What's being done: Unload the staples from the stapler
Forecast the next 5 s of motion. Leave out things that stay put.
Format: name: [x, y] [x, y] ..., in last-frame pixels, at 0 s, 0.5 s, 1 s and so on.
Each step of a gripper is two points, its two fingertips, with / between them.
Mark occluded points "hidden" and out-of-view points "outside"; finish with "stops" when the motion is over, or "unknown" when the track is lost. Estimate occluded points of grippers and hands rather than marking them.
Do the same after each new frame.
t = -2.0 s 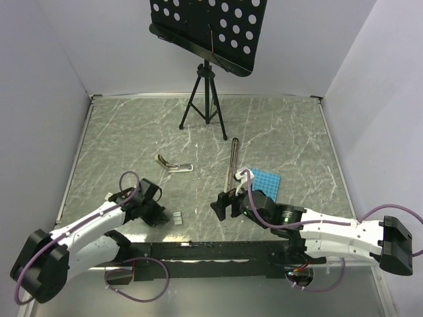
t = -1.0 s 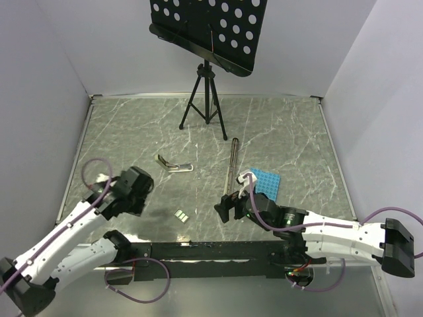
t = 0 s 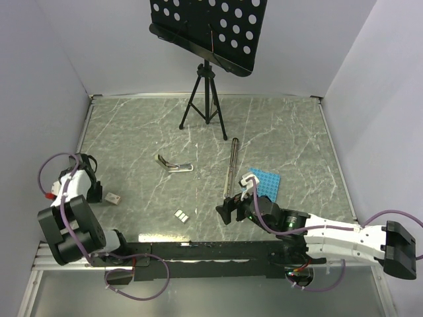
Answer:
small white staple box: [112, 198] [113, 198] [121, 192] [124, 189] [124, 189] [124, 189] [126, 189] [134, 192] [137, 192] stops
robot's left gripper: [98, 202]/[98, 202] [106, 203]/[106, 203] [117, 197]/[117, 197] [124, 196]/[124, 196] [102, 183]/[102, 183] [108, 188]/[108, 188] [116, 188]/[116, 188] [124, 192]/[124, 192] [130, 188]/[130, 188] [139, 181]/[139, 181] [116, 183]/[116, 183]
robot's right gripper: [216, 207]/[234, 196] [216, 207]/[234, 197] [216, 208]/[234, 197] [216, 208]/[234, 198] [216, 208]/[234, 197] [216, 209]/[234, 198] [216, 208]/[234, 197] [216, 207]/[234, 197] [216, 208]/[234, 197] [210, 212]/[228, 201] [187, 215]/[201, 202]

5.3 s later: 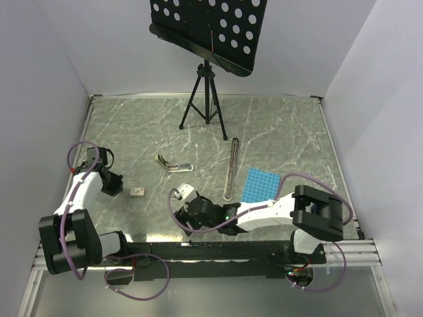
small white staple box: [137, 192] [137, 192] [137, 192] [143, 190] [147, 190] stops
robot's left gripper: [120, 190]/[120, 190] [122, 191]/[122, 191] [126, 193]/[126, 193] [134, 192]/[134, 192] [138, 188]/[138, 188] [142, 187]/[142, 187] stops
robot's right gripper: [179, 224]/[191, 211] [179, 227]/[191, 213] [181, 225]/[189, 215] [182, 222]/[187, 217] [185, 210]/[189, 205] [169, 207]/[173, 201] [171, 203]/[175, 198] [165, 204]/[169, 198] [165, 204]/[169, 199] [164, 205]/[168, 200] [163, 208]/[167, 202]

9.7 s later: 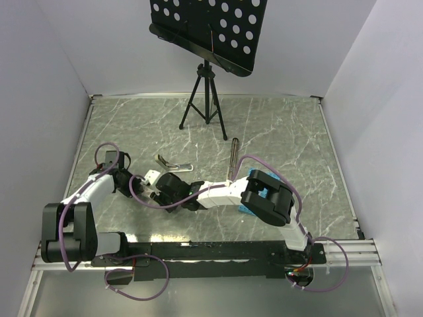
small tray of staples: [157, 197] [159, 197] [160, 198] [166, 200] [166, 200] [163, 198] [163, 197] [165, 197] [167, 198] [167, 198] hidden
small white staple box: [148, 192] [151, 193] [152, 193] [157, 196] [158, 197] [156, 195] [158, 193] [161, 195] [163, 196] [162, 196] [160, 193]
robot's left gripper: [143, 191]/[143, 191] [147, 191]/[147, 191] [149, 193]/[149, 193] [141, 194]/[149, 185] [145, 192]/[147, 190] [149, 194]/[151, 192] [153, 194]/[155, 193] [155, 194]/[157, 192] [149, 197]/[153, 193] [152, 193]/[154, 192] [154, 193]/[155, 192]
robot's right gripper: [162, 205]/[166, 200] [164, 205]/[167, 199] [166, 205]/[170, 198] [179, 207]/[187, 197] [175, 206]/[182, 197] [169, 203]/[176, 194] [168, 202]/[175, 193] [168, 201]/[177, 191] [176, 203]/[185, 192] [172, 200]/[181, 190] [168, 198]/[177, 188]

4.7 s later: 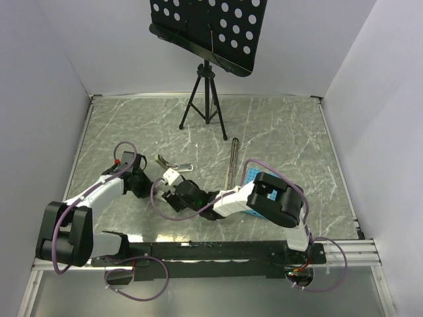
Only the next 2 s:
robot's left gripper: [154, 193]/[156, 192] [154, 192]/[155, 191] [144, 187]/[149, 183] [140, 161]/[158, 157] [143, 154]/[159, 160]
robot's right gripper: [170, 200]/[179, 189] [168, 197]/[177, 188] [175, 207]/[189, 191] [189, 192]/[210, 178] [219, 182]/[242, 173]

